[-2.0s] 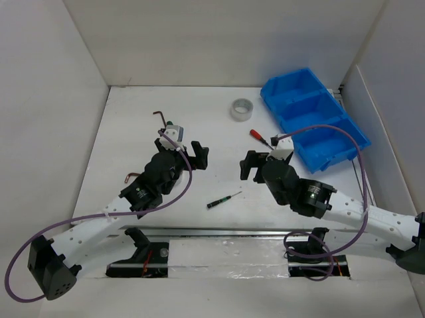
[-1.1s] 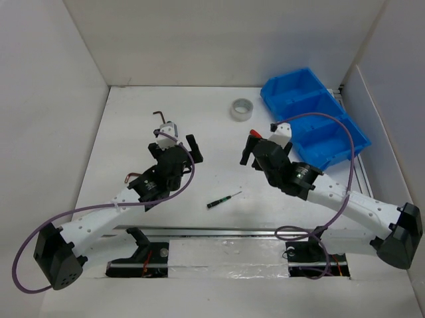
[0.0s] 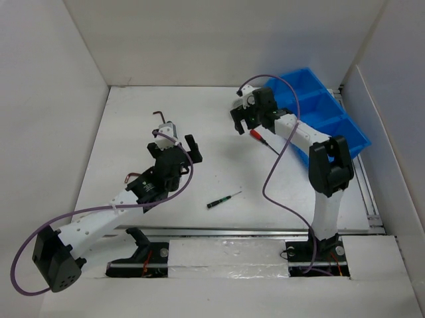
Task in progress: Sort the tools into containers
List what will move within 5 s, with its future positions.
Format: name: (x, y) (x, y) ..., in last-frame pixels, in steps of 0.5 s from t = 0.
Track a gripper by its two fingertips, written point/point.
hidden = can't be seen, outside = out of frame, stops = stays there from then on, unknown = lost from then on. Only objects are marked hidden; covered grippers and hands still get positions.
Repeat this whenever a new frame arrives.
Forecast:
red-handled screwdriver: (264, 142) (264, 142) (264, 142) (264, 142) (263, 142) (264, 133) (285, 77) (291, 72) (296, 82) (298, 83) (295, 88)
robot's right gripper: (236, 128)/(251, 119) (245, 131)/(260, 121) (247, 135)/(260, 127) (251, 139)/(262, 133) (253, 140)/(262, 135) (251, 139)/(254, 137) (287, 62)/(289, 64) (290, 73)/(291, 75) (305, 77)/(305, 80) (306, 77)/(307, 80) (304, 80)/(305, 87)

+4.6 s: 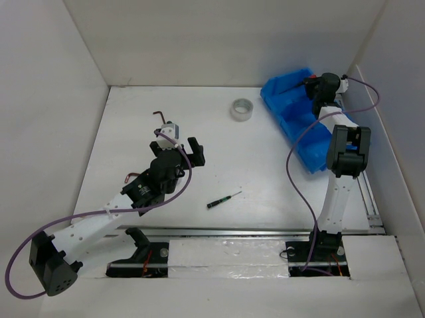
red-handled screwdriver: (298, 83) (294, 89) (290, 95) hidden (289, 97) stops
small black and green precision screwdriver: (223, 200) (223, 200) (223, 200) (223, 200) (223, 200) (223, 200) hidden hidden (218, 185) (227, 167) (252, 118)
robot's left gripper: (177, 148)/(201, 146) (177, 148)/(202, 146) (176, 149)/(202, 146) (164, 150)/(187, 140) (157, 151)/(178, 138) (157, 151)/(177, 138) stops
robot's right gripper: (306, 79)/(306, 82) (303, 80)/(305, 87) (290, 71)/(296, 77) (228, 153)/(244, 150) (218, 195)/(234, 183) (214, 211)/(227, 196) (213, 211)/(225, 195) (210, 198)/(223, 183) (210, 188)/(219, 179) (213, 182)/(213, 181) (260, 80)/(261, 81)

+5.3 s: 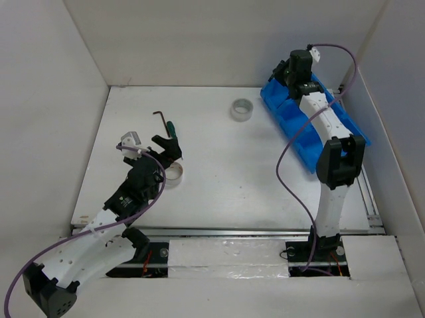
small black and green precision screwdriver: (277, 72) (286, 82) (290, 91) (291, 95) hidden hidden hidden hidden hidden hidden hidden
robot's left gripper: (155, 151)/(175, 138) (157, 150)/(177, 139) (157, 151)/(178, 140) (157, 151)/(178, 140) (149, 152)/(170, 139) (141, 156)/(158, 141) (142, 155)/(159, 141) (149, 154)/(168, 140) (159, 126)/(170, 120) (172, 126)/(184, 122) (167, 124)/(178, 119)
robot's right gripper: (276, 71)/(277, 71) (292, 78)/(293, 79) (300, 83)/(301, 85) (293, 80)/(296, 87) (217, 63)/(226, 64) (177, 119)/(189, 115) (174, 136)/(188, 130) (195, 145)/(210, 140) (221, 124)/(236, 118) (222, 128)/(238, 123) (226, 127)/(241, 123)

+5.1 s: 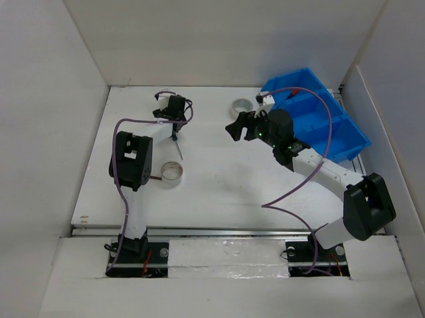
green-handled screwdriver: (175, 138) (177, 138) (179, 136) (181, 139) (183, 143) (196, 134) (213, 137) (216, 139) (224, 132) (234, 119) (257, 73)
robot's left gripper: (167, 126)/(178, 122) (172, 126)/(178, 124) (174, 124)/(180, 122) (176, 125)/(182, 123) (179, 130)/(185, 128) (193, 115)/(199, 114) (211, 119)/(217, 118) (214, 123)/(220, 122) (209, 128)/(219, 127) (197, 120)/(219, 116) (193, 146)/(217, 144)
robot's right gripper: (226, 127)/(241, 123) (227, 127)/(242, 123) (229, 126)/(243, 123) (229, 124)/(244, 121) (222, 132)/(234, 126) (215, 140)/(224, 132) (212, 141)/(218, 133) (212, 139)/(214, 136) (210, 144)/(211, 143) (218, 139)/(219, 139) (252, 71)/(254, 72)

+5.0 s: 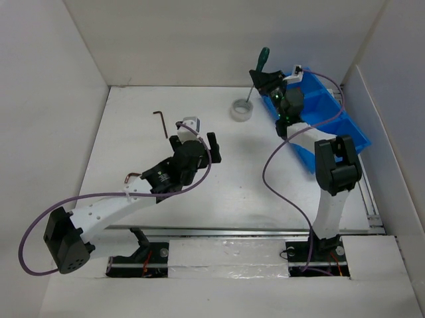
green-handled screwdriver: (257, 73) (278, 66) (292, 73) (295, 80) (294, 82) hidden hidden hidden hidden hidden hidden
robot's left gripper: (193, 146)/(217, 145) (189, 149)/(213, 147) (191, 149)/(215, 148) (194, 151)/(218, 151) (192, 151)/(216, 151) (189, 151)/(214, 150) (181, 147)/(204, 143) (164, 149)/(186, 141) (163, 147)/(184, 139) (165, 148)/(187, 140) (167, 148)/(188, 141)
robot's right gripper: (252, 70)/(254, 72) (272, 76)/(274, 79) (290, 70)/(291, 74) (294, 79)/(295, 82) (296, 76)/(297, 84) (295, 69)/(299, 77) (240, 84)/(248, 86) (222, 92)/(234, 92) (227, 111)/(239, 108) (227, 113)/(240, 109) (234, 114)/(235, 114)

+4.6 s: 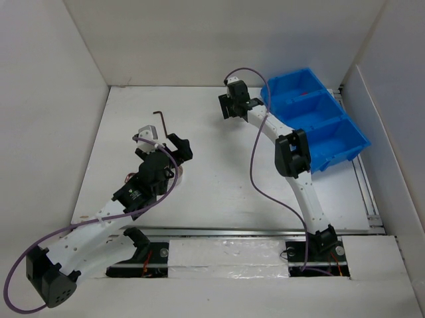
clear tape roll: hidden hidden hidden (307, 107) (313, 115) (312, 120) stops
robot's left gripper: (165, 148)/(187, 140) (167, 148)/(188, 140) (168, 148)/(190, 141) (169, 147)/(190, 140) (169, 148)/(191, 141) (169, 148)/(191, 141) (169, 147)/(190, 141) (158, 150)/(179, 140) (166, 161)/(186, 154) (149, 166)/(162, 158) (152, 171)/(164, 164)
robot's right gripper: (227, 114)/(240, 110) (235, 115)/(236, 115) (271, 87)/(273, 87) (296, 105)/(298, 105) (308, 106)/(310, 107) (309, 110)/(314, 112) (300, 104)/(306, 106) (217, 136)/(224, 134) (223, 148)/(229, 146) (231, 145)/(238, 143) (234, 145)/(241, 143)

